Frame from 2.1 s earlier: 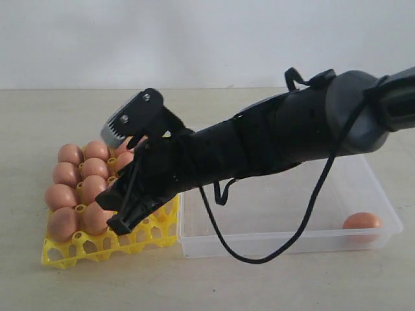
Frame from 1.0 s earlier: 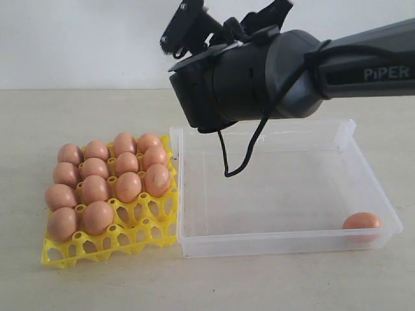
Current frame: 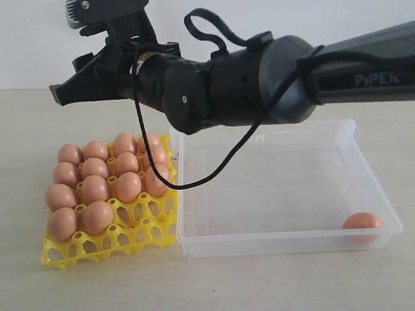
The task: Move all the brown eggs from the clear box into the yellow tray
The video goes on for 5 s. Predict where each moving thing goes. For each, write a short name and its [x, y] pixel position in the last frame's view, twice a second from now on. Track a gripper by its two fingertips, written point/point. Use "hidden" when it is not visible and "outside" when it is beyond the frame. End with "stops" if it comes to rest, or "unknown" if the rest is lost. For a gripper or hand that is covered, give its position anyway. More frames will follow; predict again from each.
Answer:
brown egg: hidden [58, 82] [90, 168] [99, 214] [120, 212] hidden [129, 212] stops
robot's right gripper: [73, 64]/[106, 53] outside/[22, 41] [47, 183]/[71, 168] [77, 212]/[101, 189] [90, 204]/[114, 183] [88, 210]/[113, 187] [84, 212]/[113, 184] [138, 89]/[139, 87] [323, 167]/[323, 166] [309, 190]/[305, 164] [334, 200]/[324, 172]

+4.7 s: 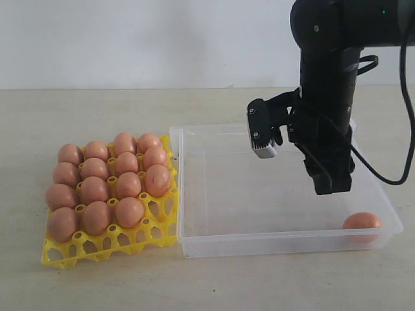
brown egg: [362, 227] [362, 227] [364, 230] [366, 238] [360, 231] [352, 222] [271, 134] [170, 102] [79, 95] [135, 182] [144, 191]
clear plastic box: [280, 189] [280, 189] [282, 191] [286, 197] [288, 199] stops
robot's right gripper: [322, 192]/[312, 163] [344, 197]/[338, 171] [365, 225]/[358, 200] [373, 245]/[363, 219] [362, 244]/[354, 220] [345, 236]/[352, 215] [257, 143]/[282, 134] [192, 42]/[219, 57] [49, 90]/[83, 84] [113, 187]/[139, 179] [136, 205]/[160, 191]

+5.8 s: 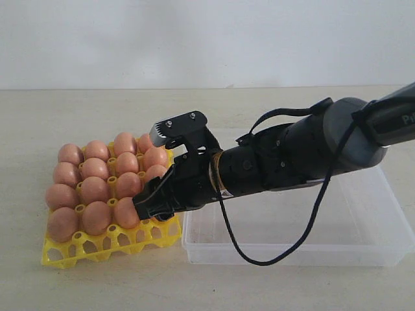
robot's right gripper: [132, 204]/[161, 188] [222, 87]/[222, 87] outside outside outside outside outside outside outside stops

